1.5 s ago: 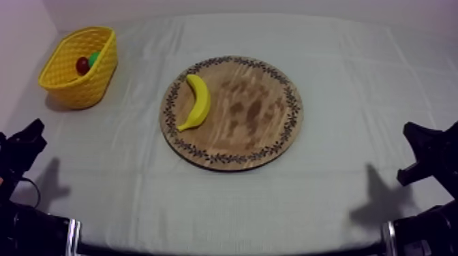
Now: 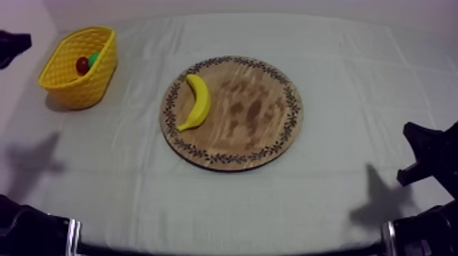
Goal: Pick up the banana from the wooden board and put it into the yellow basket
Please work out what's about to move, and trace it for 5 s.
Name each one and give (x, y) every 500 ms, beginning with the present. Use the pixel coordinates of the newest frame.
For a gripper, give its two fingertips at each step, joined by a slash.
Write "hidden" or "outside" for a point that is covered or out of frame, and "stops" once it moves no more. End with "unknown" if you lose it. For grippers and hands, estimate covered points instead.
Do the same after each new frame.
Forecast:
yellow banana: (200, 103) (200, 103) (200, 103) (200, 103) (200, 103) (200, 103) (200, 103) (193, 93) (156, 48) (86, 12) (85, 40)
robot's left gripper: (26, 44)/(26, 44) (85, 14)/(85, 14) (142, 39)/(143, 39) (147, 57)/(184, 58) (164, 74)/(208, 79) (175, 96)/(211, 103) (183, 102)/(211, 108) (188, 101)/(203, 103) (151, 43)/(168, 42) (66, 7)/(81, 4) (44, 30)/(72, 26)

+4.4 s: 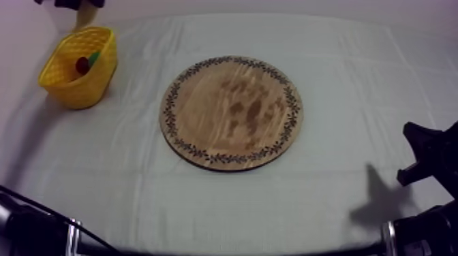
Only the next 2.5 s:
yellow banana: (87, 6) (85, 35) (84, 63) (84, 74) stops
robot's left gripper: (79, 8)/(95, 5) (47, 27)/(69, 24) (33, 24)/(62, 17) (20, 15)/(22, 15) (20, 61)/(21, 61) (44, 120)/(44, 120)

